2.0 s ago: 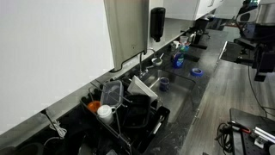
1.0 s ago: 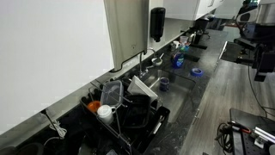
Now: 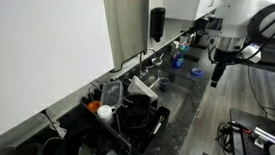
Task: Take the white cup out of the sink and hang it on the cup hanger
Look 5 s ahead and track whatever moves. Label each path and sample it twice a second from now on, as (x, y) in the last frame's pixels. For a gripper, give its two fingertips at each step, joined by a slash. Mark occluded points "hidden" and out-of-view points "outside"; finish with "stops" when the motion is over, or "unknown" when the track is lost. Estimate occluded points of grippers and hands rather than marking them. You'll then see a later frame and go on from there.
gripper: (217, 78)/(213, 85) (209, 82)/(208, 90) (209, 81)/(207, 89) (195, 79)/(195, 86) (185, 79)/(187, 87) (184, 79)/(187, 87) (177, 77)/(181, 85) (168, 82)/(174, 90) (166, 85)/(172, 92) (166, 85)/(172, 93) (165, 90)/(171, 97)

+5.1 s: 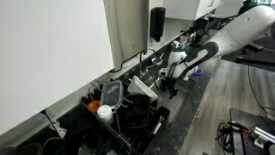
gripper: (164, 91)/(171, 98) (159, 92)/(166, 98) (155, 93)/(162, 99) (153, 94)/(160, 100) (151, 95)/(158, 101) (151, 96)/(158, 102) (152, 98)/(155, 101) (153, 98)/(153, 99) (153, 93)/(154, 93) (158, 92)/(158, 92) (164, 94)/(165, 94)

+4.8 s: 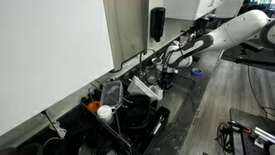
white mug: (157, 93) (160, 93) (163, 95) (165, 96) (164, 95) (163, 94) (163, 94) (162, 91) (159, 87) (165, 86) (166, 83)
gripper: (162, 93)/(163, 93) (165, 94)/(166, 94) (168, 94)/(169, 94) (170, 95)/(170, 95) (170, 95)/(171, 95) (169, 93)/(169, 93) (168, 93)/(169, 93) (169, 91)/(169, 91) (166, 87)/(166, 87) (172, 86)/(173, 86) (175, 84)/(176, 84)

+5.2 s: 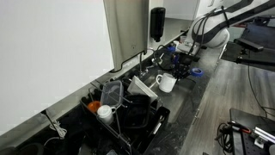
white mug: (167, 83) (163, 83) (162, 81) (159, 81) (157, 81) (158, 82) (163, 87) (164, 91) (163, 93) (163, 94) (162, 96)
gripper: (173, 83)/(174, 83) (170, 83)/(171, 83) (169, 81)/(170, 81) (164, 83)/(165, 83) (155, 82)/(156, 82) (164, 82)/(165, 82) (168, 87)/(169, 87) (169, 91)/(170, 91) (169, 93)/(169, 94) (169, 93)/(169, 94) (168, 95)/(168, 95)

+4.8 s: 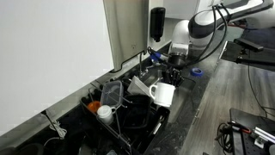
white mug: (163, 95) (160, 98) (157, 99) (153, 100) (152, 103) (152, 105) (152, 107) (149, 107) (145, 103) (143, 105) (141, 103)
gripper: (169, 94)/(169, 94) (166, 97)/(167, 97) (162, 97)/(163, 97) (158, 97)/(159, 97) (156, 100)/(157, 100) (158, 101)/(158, 101) (157, 103)/(158, 103) (153, 103)/(154, 103) (149, 100)/(150, 100) (147, 101)/(148, 101) (146, 101)/(146, 101)

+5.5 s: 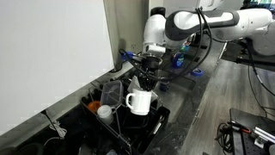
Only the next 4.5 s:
white mug: (140, 102) (138, 102) (131, 110) stops
black plastic container: (137, 112) (137, 112) (137, 112) (136, 117) stops
gripper: (145, 99)/(145, 99) (143, 98)/(144, 98) (139, 98)/(144, 98) (135, 95)/(146, 94) (136, 92)/(147, 92) (144, 84)/(156, 85) (149, 69)/(164, 72) (158, 62)/(176, 66) (166, 65)/(186, 68) (163, 63)/(180, 70)

